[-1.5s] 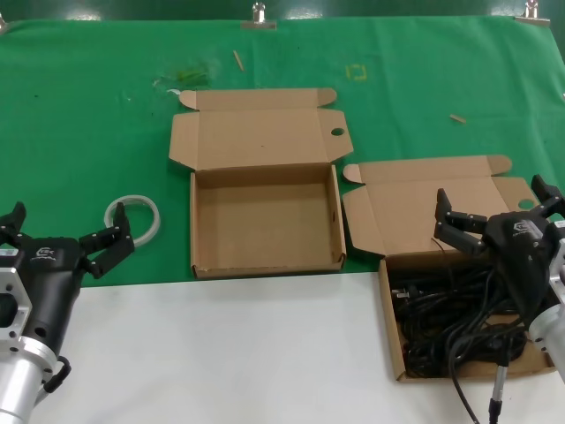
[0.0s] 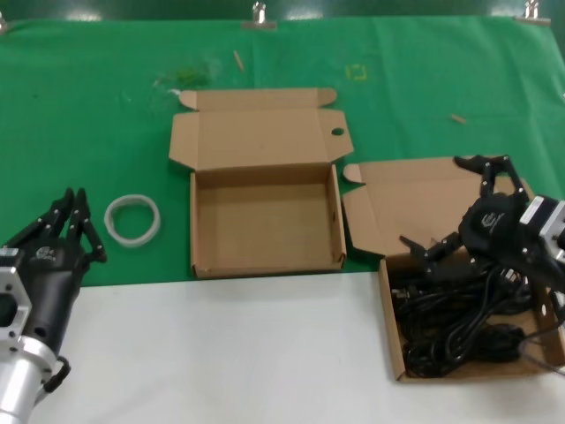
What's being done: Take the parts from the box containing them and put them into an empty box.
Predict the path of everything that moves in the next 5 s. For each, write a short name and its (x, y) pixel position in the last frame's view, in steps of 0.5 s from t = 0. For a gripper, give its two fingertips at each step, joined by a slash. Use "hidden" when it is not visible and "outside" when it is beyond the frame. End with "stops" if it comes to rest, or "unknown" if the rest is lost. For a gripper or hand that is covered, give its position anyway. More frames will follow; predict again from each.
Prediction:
bundled black power cable: (477, 319) (477, 319) (477, 319) (477, 319) (477, 319) (477, 319) (477, 319) (477, 319) (478, 321) (497, 312) (494, 308)
robot's right gripper: (404, 240)/(454, 164) (454, 280)/(443, 193) (483, 304)/(438, 233) (496, 362)/(435, 290) (490, 379)/(430, 306) (494, 375)/(437, 304) (491, 374)/(441, 314) (471, 367)/(443, 334) (458, 365)/(446, 350) (482, 356)/(474, 347) (482, 349)/(474, 339)

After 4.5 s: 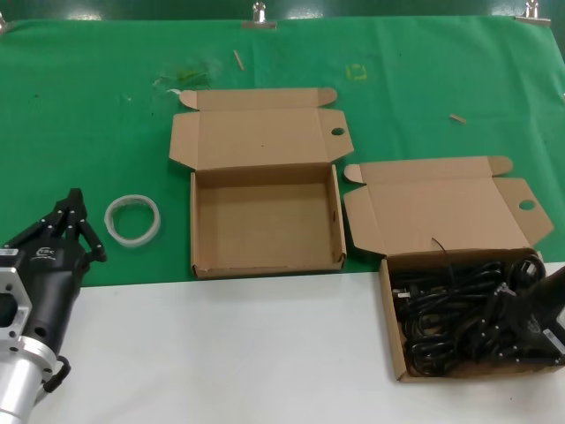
bundled black power cable: (497, 312) (494, 308) (481, 287) (418, 262) (364, 243) (320, 234) (276, 224) (260, 224) (263, 226) (259, 219) (255, 223)
robot's right gripper: (482, 356)/(474, 347) (482, 349)/(474, 339) (466, 324)/(458, 314) (395, 288)/(389, 277) (331, 255)/(326, 245) (270, 241)/(265, 231) (234, 241)/(229, 232) (231, 256)/(226, 247) (237, 254)/(233, 245) (234, 247)/(229, 238) (232, 252)/(224, 236)

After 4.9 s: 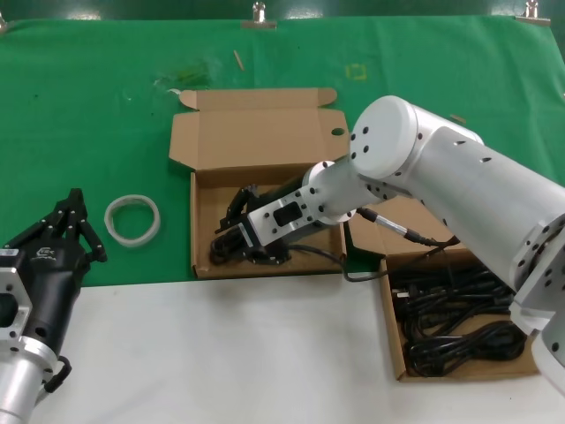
robot's left gripper: (74, 192)/(80, 192) (74, 192)/(80, 192) (74, 192)/(80, 192) (72, 192)/(82, 192) (58, 194)/(94, 194) (41, 198)/(107, 198) (26, 204)/(119, 204) (21, 206)/(121, 206) stops
robot's right gripper: (231, 252)/(224, 238) (230, 233)/(219, 195) (244, 224)/(246, 152) (242, 225)/(253, 142) (245, 215)/(280, 135) (273, 200)/(329, 135) (324, 190)/(397, 144) (396, 188)/(481, 163) (438, 191)/(529, 177) stops

